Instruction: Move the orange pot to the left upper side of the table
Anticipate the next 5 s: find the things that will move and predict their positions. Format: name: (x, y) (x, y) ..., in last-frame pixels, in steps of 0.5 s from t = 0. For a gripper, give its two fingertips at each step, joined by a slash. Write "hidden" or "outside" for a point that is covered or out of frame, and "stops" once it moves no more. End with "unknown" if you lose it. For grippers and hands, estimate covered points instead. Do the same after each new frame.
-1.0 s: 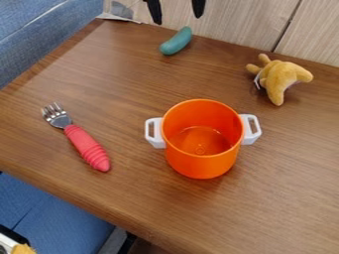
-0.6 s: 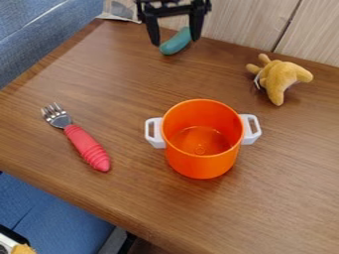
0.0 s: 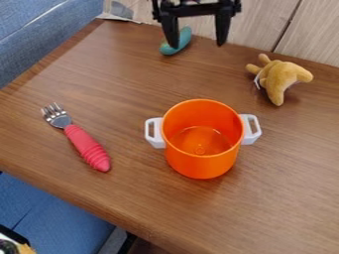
orange pot with white handles: (203, 138) (203, 138) (203, 138) (204, 138) (206, 136) (202, 123) (173, 84) (140, 62) (128, 59) (120, 60) (113, 60)
black robot gripper: (175, 48)/(220, 46) (185, 81)/(235, 90) (194, 116)/(245, 138) (211, 156)/(249, 183) (222, 165)/(238, 180) (221, 153)/(230, 160) (196, 104)/(206, 111) (162, 75)/(172, 81) (148, 71)/(167, 77) (139, 72)/(169, 79) (130, 73)/(172, 82)

